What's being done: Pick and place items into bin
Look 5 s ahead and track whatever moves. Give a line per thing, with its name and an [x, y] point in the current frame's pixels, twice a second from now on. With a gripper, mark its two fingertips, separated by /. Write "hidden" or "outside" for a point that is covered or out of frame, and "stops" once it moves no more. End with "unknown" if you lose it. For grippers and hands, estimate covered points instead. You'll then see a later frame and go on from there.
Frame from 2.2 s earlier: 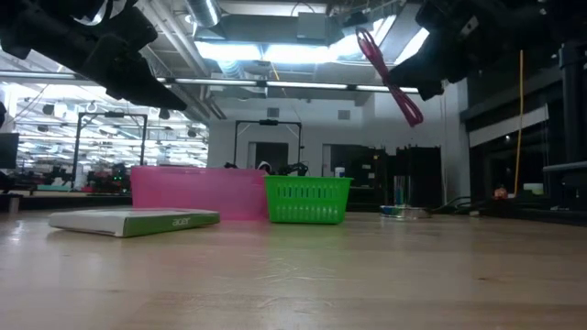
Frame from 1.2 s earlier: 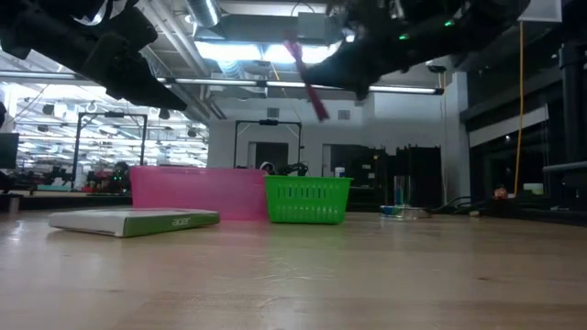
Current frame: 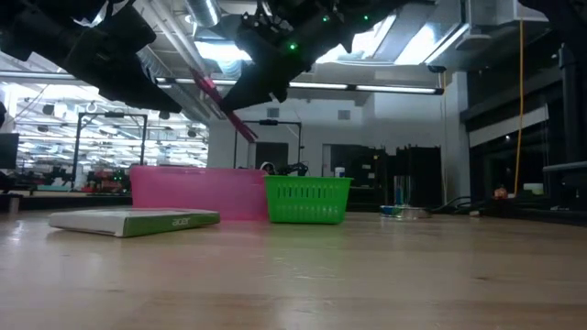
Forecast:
bundled red cable: [224, 106] [219, 138] [215, 162] hidden hidden hidden hidden hidden hidden hidden hidden
robot's left gripper: [181, 109]/[180, 109] [182, 108]/[181, 107] [182, 107]/[182, 106] [182, 107]/[182, 106] [182, 107]/[182, 107] [176, 107]/[176, 106] [155, 115]/[155, 115] [125, 151]/[125, 150] [152, 188]/[152, 188] [165, 193]/[165, 194] [159, 203]/[159, 203]
robot's right gripper: [223, 108]/[223, 108] [219, 136]/[219, 136] [218, 168]/[218, 168] [220, 172]/[222, 172] [210, 122]/[210, 122] [187, 85]/[187, 85] [181, 76]/[181, 76] [191, 110]/[191, 110] [188, 104]/[188, 104] stops

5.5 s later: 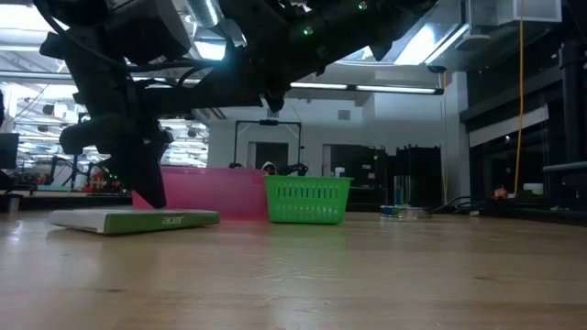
flat white and green Acer box: [134, 220] [135, 217] [135, 215] [134, 211] [133, 208] [133, 208] [133, 209] [133, 209] [131, 203] [129, 192] [126, 182]
robot's left gripper: [163, 207]/[163, 207] [155, 219]/[155, 219] [153, 222]/[152, 222] [152, 222]/[152, 222] [152, 222]/[152, 222] [152, 222]/[152, 222] [153, 222]/[153, 222] [153, 222]/[153, 222] [153, 222]/[153, 222] [156, 222]/[156, 222] [161, 210]/[161, 210]
robot's right gripper: [188, 104]/[188, 104] [188, 105]/[188, 105] [190, 111]/[190, 111] [205, 118]/[205, 118] [204, 120]/[209, 119] [174, 173]/[181, 157] [195, 202]/[197, 181] [183, 218]/[184, 192] [178, 217]/[179, 193] [174, 204]/[174, 197] [169, 195]/[169, 194]

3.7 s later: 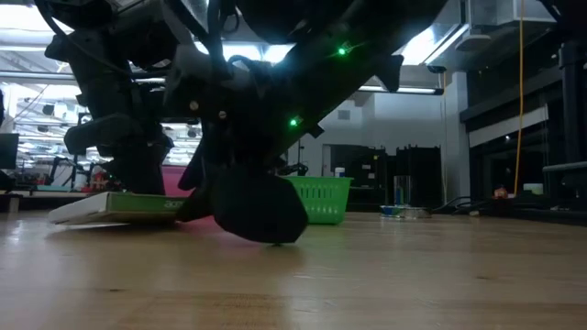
flat white and green Acer box: [133, 209] [130, 199] [127, 188] [125, 178] [149, 101] [235, 102] [280, 82] [292, 97] [305, 111] [311, 125] [296, 134]
robot's left gripper: [153, 222]/[153, 222] [153, 222]/[153, 222] [160, 220]/[160, 221] [160, 197]/[160, 197] [168, 157]/[167, 157] [176, 124]/[176, 124] [180, 121]/[180, 121] [184, 117]/[184, 117] stops
robot's right gripper: [182, 218]/[183, 193] [176, 213]/[177, 194] [173, 200]/[173, 198] [168, 179]/[168, 178] [193, 110]/[193, 110] [270, 100]/[270, 99] [304, 77]/[304, 77] [327, 79]/[327, 79] [329, 95]/[329, 95] [325, 110]/[325, 110] [308, 118]/[308, 118]

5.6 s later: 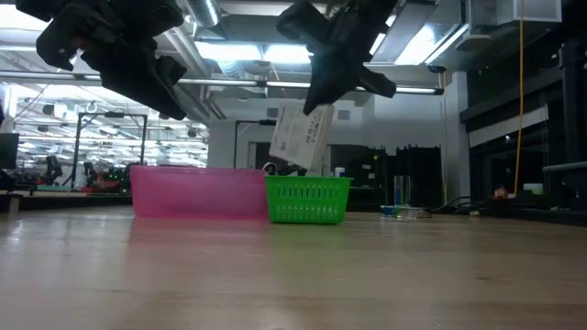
flat white and green Acer box: [302, 138] [301, 147] [299, 156] [298, 165] [295, 170] hidden hidden hidden hidden hidden hidden
robot's left gripper: [184, 117]/[184, 117] [184, 117]/[183, 117] [183, 118]/[182, 118] [182, 118]/[182, 118] [180, 121]/[180, 121] [180, 121]/[180, 121] [180, 121]/[180, 121] [180, 120]/[180, 120] [188, 113]/[187, 113] [219, 69]/[219, 68] [230, 73]/[230, 73]
robot's right gripper: [310, 117]/[310, 117] [305, 137]/[305, 137] [305, 140]/[305, 140] [301, 147]/[301, 147] [296, 145]/[301, 148] [300, 148]/[310, 152] [312, 147]/[321, 150] [317, 111]/[321, 113] [346, 101]/[346, 101] [398, 68]/[398, 69] [517, 10]/[517, 10]

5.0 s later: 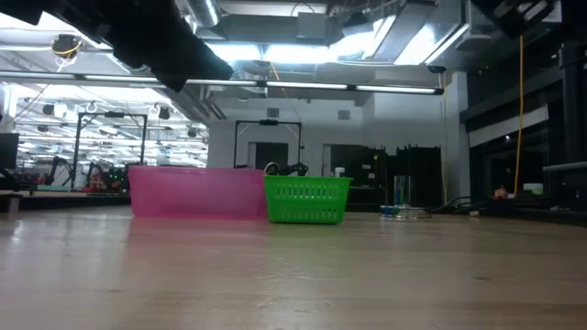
small lime green box: hidden hidden hidden hidden hidden hidden hidden hidden [498, 20] [405, 25] [359, 50]
robot's left gripper: [230, 73]/[230, 73] [231, 75]/[231, 74] [230, 77]/[230, 77] [229, 79]/[229, 78] [229, 79]/[229, 78] [227, 82]/[227, 82] [226, 83]/[226, 83] [225, 86]/[225, 86] [220, 89]/[220, 88] [217, 52]/[217, 51] [224, 72]/[224, 71]
robot's right gripper: [517, 10]/[517, 10] outside outside outside outside outside outside outside outside/[555, 98] [421, 44]/[404, 56] [369, 50]/[363, 58]

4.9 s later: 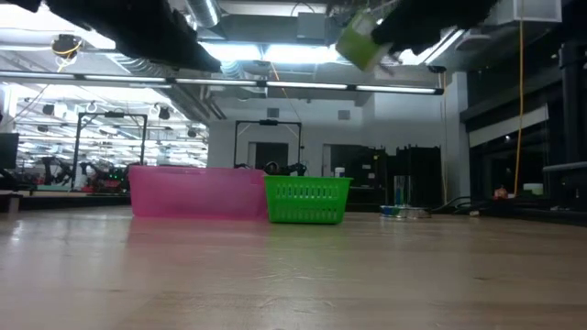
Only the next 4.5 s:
small lime green box: [364, 42] [337, 82] [325, 99] [318, 120] [303, 151] [301, 173] [303, 181] [303, 181] hidden hidden
robot's left gripper: [217, 68]/[217, 68] [246, 91]/[246, 91] [248, 102]/[248, 102] [248, 103]/[248, 103] [246, 112]/[246, 112] [245, 113]/[245, 113] [245, 113]/[245, 113] [240, 120]/[240, 120] [239, 121]/[239, 121] [225, 75]/[225, 75]
robot's right gripper: [377, 41]/[369, 51] [342, 85]/[342, 88] [326, 99]/[329, 102] [320, 117]/[323, 119] [305, 148]/[306, 149] [304, 175]/[304, 175] [305, 182]/[305, 181] [306, 182]/[305, 182] [305, 179]/[305, 179] [308, 125]/[308, 125]

